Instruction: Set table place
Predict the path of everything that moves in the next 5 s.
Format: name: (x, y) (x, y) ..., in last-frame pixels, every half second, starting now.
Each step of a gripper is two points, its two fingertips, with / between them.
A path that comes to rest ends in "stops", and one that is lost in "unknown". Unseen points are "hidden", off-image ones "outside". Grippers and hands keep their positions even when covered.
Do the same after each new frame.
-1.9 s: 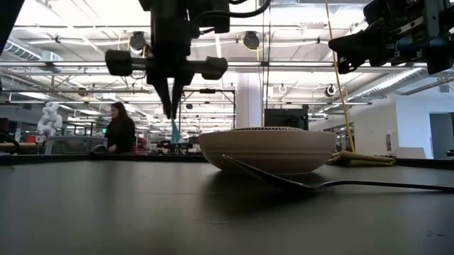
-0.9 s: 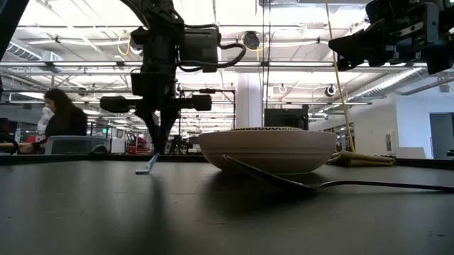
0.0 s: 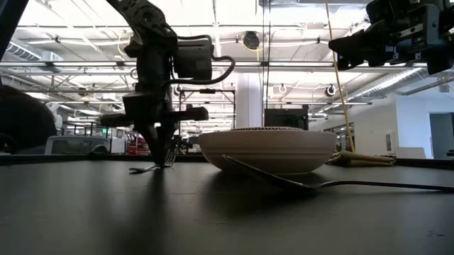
left gripper: (160, 167)/(163, 167) (160, 168)/(165, 168) (158, 167)/(167, 168) (162, 151)/(172, 151) (177, 110)/(186, 108) (188, 66)/(194, 62) (175, 15)/(179, 13) (162, 7)/(166, 6) (172, 16)/(175, 14) (183, 25)/(185, 22) (180, 26)/(182, 23)

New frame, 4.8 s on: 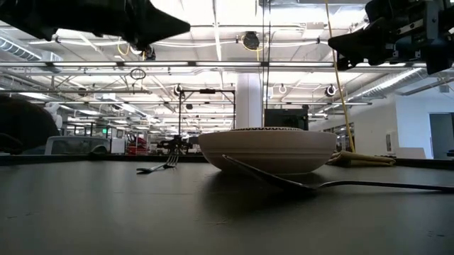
left gripper: (189, 30)/(190, 26) (167, 20)/(169, 17) (146, 11)/(148, 8) (134, 11)/(135, 7) (135, 23)/(136, 19) (121, 20)/(122, 16) (107, 18)/(108, 14) (101, 19)/(102, 15) stops
right gripper: (328, 44)/(328, 40) (328, 45)/(328, 41) (328, 47)/(328, 42) (328, 47)/(328, 43) (328, 47)/(328, 43) (329, 48)/(328, 44) (329, 49)/(328, 44) (332, 40)/(331, 35) (336, 21)/(337, 15) (330, 12)/(341, 9) (321, 22)/(345, 34)

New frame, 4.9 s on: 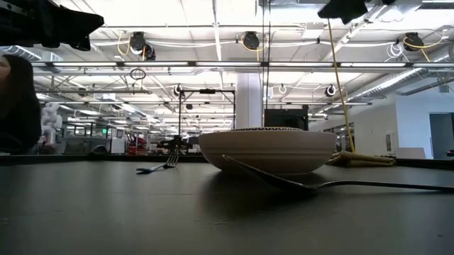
right gripper: (319, 15)/(345, 23) (333, 48)/(344, 78) (310, 52)/(329, 96) (337, 139)/(361, 130) (340, 154)/(368, 148) (352, 172)/(387, 169) (344, 171)/(379, 167) (347, 183)/(384, 183) (348, 188)/(385, 192) (347, 188)/(385, 195) (347, 188)/(385, 197)

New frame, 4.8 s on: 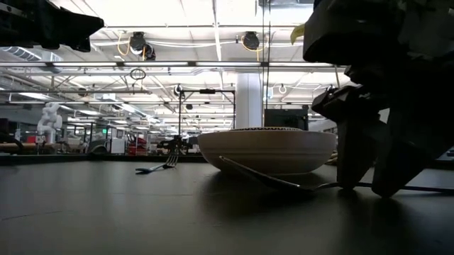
metal spoon: (336, 184) (335, 184) (338, 179) (348, 152) (341, 117) (323, 89) (320, 89) (308, 97) (300, 97) (298, 105) (296, 116)
right gripper: (346, 188)/(384, 197) (347, 189)/(379, 197) (350, 186)/(359, 189) (357, 160)/(365, 162) (341, 123)/(347, 124) (324, 92)/(328, 93) (319, 91)/(324, 92) (308, 97)/(312, 97) (301, 97)/(306, 98) (297, 105)/(301, 106) (292, 115)/(297, 116)

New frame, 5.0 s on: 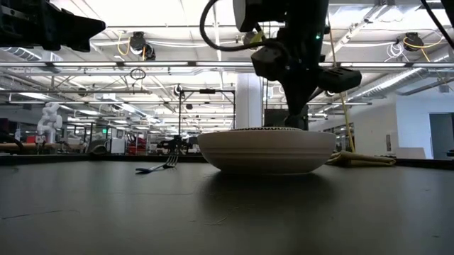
metal spoon: (296, 116) (295, 124) (293, 130) (293, 132) stops
right gripper: (292, 115)/(297, 116) (292, 124)/(296, 124) (292, 130)/(296, 131) (292, 134)/(296, 134) (292, 133)/(296, 134) (291, 133)/(296, 134) (290, 133)/(297, 134) (288, 132)/(297, 133) (289, 126)/(295, 127) (291, 80)/(296, 83) (297, 43)/(301, 45)

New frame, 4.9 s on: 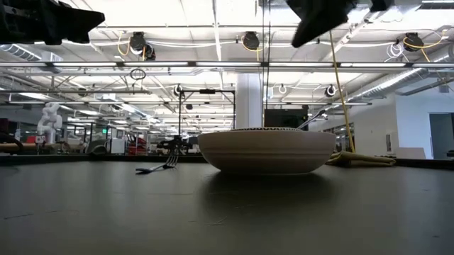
left gripper: (104, 20)/(105, 16) (103, 21)/(104, 16) (102, 21)/(104, 17) (101, 24)/(103, 20) (91, 26)/(92, 21) (87, 32)/(89, 26) (85, 39)/(87, 34) (89, 47)/(91, 42) (97, 54)/(98, 51) (100, 60)/(102, 56) (101, 63)/(103, 59)
right gripper: (292, 44)/(296, 47) (318, 38)/(319, 37) (338, 32)/(337, 28) (357, 36)/(356, 30) (368, 38)/(367, 31) (368, 48)/(367, 42) (376, 51)/(375, 45) (379, 46)/(378, 40) (365, 51)/(363, 46) (359, 56)/(357, 51) (361, 56)/(360, 51)

